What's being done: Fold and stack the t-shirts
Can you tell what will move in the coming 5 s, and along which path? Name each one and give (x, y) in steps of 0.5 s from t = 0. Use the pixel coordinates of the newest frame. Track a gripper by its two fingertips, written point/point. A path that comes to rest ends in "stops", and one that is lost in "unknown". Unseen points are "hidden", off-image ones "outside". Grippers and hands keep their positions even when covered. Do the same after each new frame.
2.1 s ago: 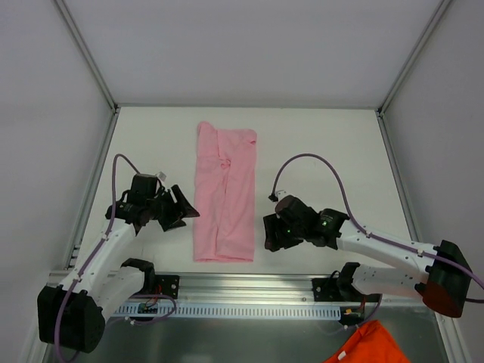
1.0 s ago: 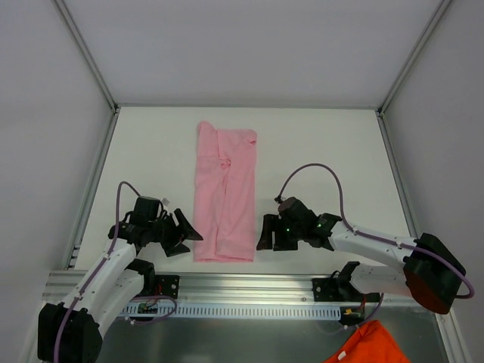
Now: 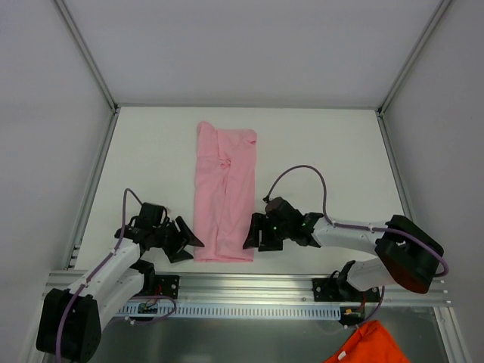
pink t-shirt: (225, 194) (225, 194) (225, 194) (224, 190) (226, 180) (227, 176) (227, 174) (227, 172) (226, 170) (225, 166) (227, 165)
robot's left gripper: (192, 255)/(202, 244) (196, 253)/(202, 247) (198, 253)/(198, 252) (201, 230)/(201, 230) (201, 215)/(201, 214) (196, 216)/(197, 216) (199, 208)/(200, 208) (202, 193)/(202, 193) (203, 188)/(203, 187) (203, 170)/(204, 169) (202, 169)/(203, 168)
robot's right gripper: (243, 247)/(258, 249) (242, 252)/(251, 254) (246, 254)/(247, 254) (241, 242)/(241, 242) (251, 227)/(251, 227) (261, 221)/(261, 221) (259, 217)/(259, 217) (259, 202)/(259, 202) (256, 191)/(256, 191) (256, 175)/(256, 175) (258, 169)/(258, 169)

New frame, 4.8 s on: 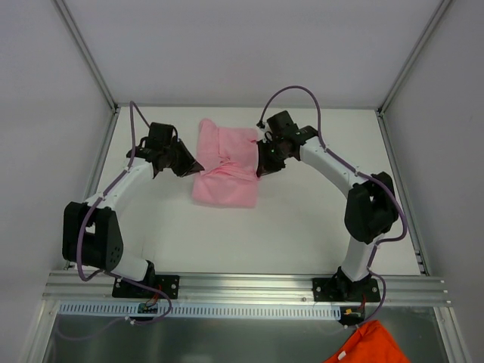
robot's left gripper: (202, 168)/(203, 168) (202, 162)/(202, 162) (202, 160)/(202, 159) (204, 151)/(204, 151) (195, 163)/(213, 149) (196, 153)/(213, 140) (196, 164)/(213, 150) (197, 170)/(213, 157) (197, 174)/(213, 161) (198, 175)/(213, 163) (194, 175)/(208, 166)
robot's right gripper: (258, 175)/(258, 175) (257, 159)/(257, 159) (255, 159)/(255, 159) (257, 158)/(257, 158) (250, 150)/(268, 148) (263, 164)/(263, 164) (259, 164)/(264, 164) (260, 176)/(266, 176) (257, 174)/(264, 174) (255, 183)/(263, 183) (254, 183)/(262, 183)

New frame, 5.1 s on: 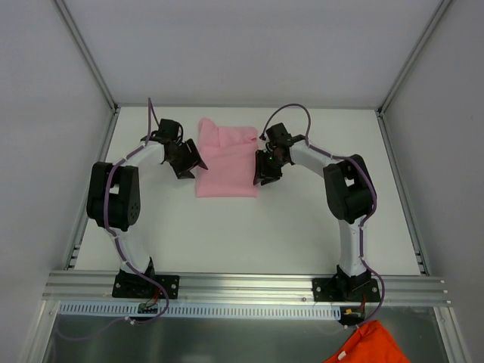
robot's left gripper: (195, 176)/(207, 168) (195, 184)/(206, 176) (201, 181)/(201, 181) (200, 180)/(201, 180) (199, 181)/(200, 181) (200, 182)/(201, 182) (204, 192)/(204, 192) (195, 184)/(215, 172) (193, 194)/(213, 182) (195, 191)/(213, 179) (207, 186)/(217, 178)
robot's right gripper: (255, 183)/(261, 183) (256, 183)/(259, 183) (256, 188)/(256, 188) (254, 188)/(254, 188) (256, 185)/(256, 185) (259, 191)/(259, 191) (260, 189)/(260, 189) (253, 190)/(273, 185) (271, 189)/(271, 189) (265, 195)/(266, 195) (259, 200)/(259, 200)

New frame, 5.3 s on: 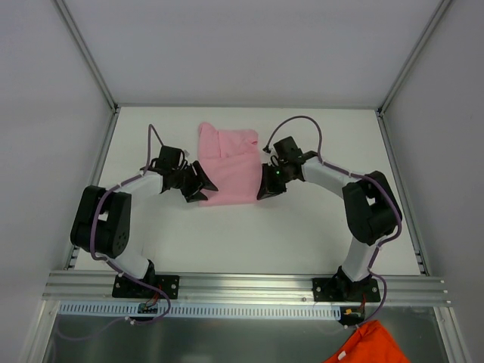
robot's left gripper: (207, 197)/(217, 189) (206, 202)/(216, 194) (200, 200)/(219, 187) (196, 200)/(215, 186) (192, 209)/(212, 196) (204, 203)/(205, 203) (205, 196)/(205, 196) (204, 196)/(205, 196) (209, 168)/(209, 167) (208, 170)/(208, 170) (210, 155)/(211, 154)
robot's right gripper: (258, 198)/(258, 198) (258, 203)/(258, 203) (257, 208)/(262, 208) (256, 203)/(269, 202) (253, 200)/(265, 200) (258, 200)/(258, 200) (263, 199)/(263, 199) (264, 188)/(264, 188) (264, 184)/(264, 184) (260, 173)/(260, 173) (263, 163)/(263, 163)

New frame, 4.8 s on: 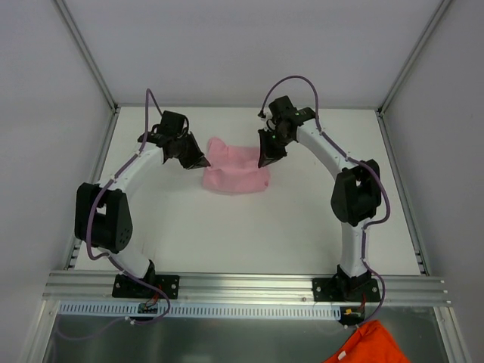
pink t-shirt: (235, 168) (236, 163) (237, 161) (237, 157) (237, 148) (240, 140) (241, 138) (240, 148) (242, 160) (242, 167) (241, 167)
robot's left gripper: (209, 164)/(209, 164) (210, 149)/(211, 149) (213, 148)/(213, 148) (214, 146)/(214, 145) (213, 128)/(213, 128) (214, 132)/(214, 131) (211, 133)/(212, 132) (214, 149)/(215, 148) (216, 153)/(216, 153) (211, 156)/(211, 156) (213, 146)/(214, 146)
robot's right gripper: (261, 166)/(261, 166) (263, 160)/(263, 160) (265, 157)/(265, 157) (264, 155)/(264, 155) (264, 144)/(264, 144) (265, 136)/(265, 136) (268, 139)/(268, 139) (264, 157)/(264, 157) (265, 159)/(265, 159) (271, 165)/(271, 165) (266, 161)/(266, 161)

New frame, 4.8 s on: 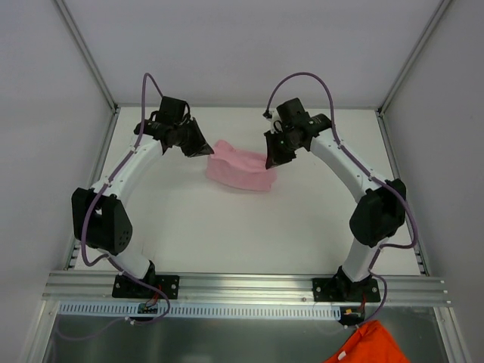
robot's left gripper: (212, 151)/(213, 151) (212, 140)/(213, 140) (213, 140)/(214, 139) (214, 139)/(217, 137) (203, 144)/(223, 133) (208, 129)/(227, 117) (214, 149)/(232, 136) (221, 138)/(237, 125) (222, 144)/(238, 131) (217, 156)/(234, 142) (216, 161)/(233, 147)
robot's right gripper: (268, 166)/(268, 166) (267, 152)/(267, 152) (269, 155)/(269, 155) (269, 146)/(273, 146) (275, 141)/(283, 140) (280, 154)/(280, 154) (275, 165)/(275, 165) (264, 163)/(264, 163) (265, 164)/(265, 164) (276, 184)/(276, 184) (277, 187)/(277, 187)

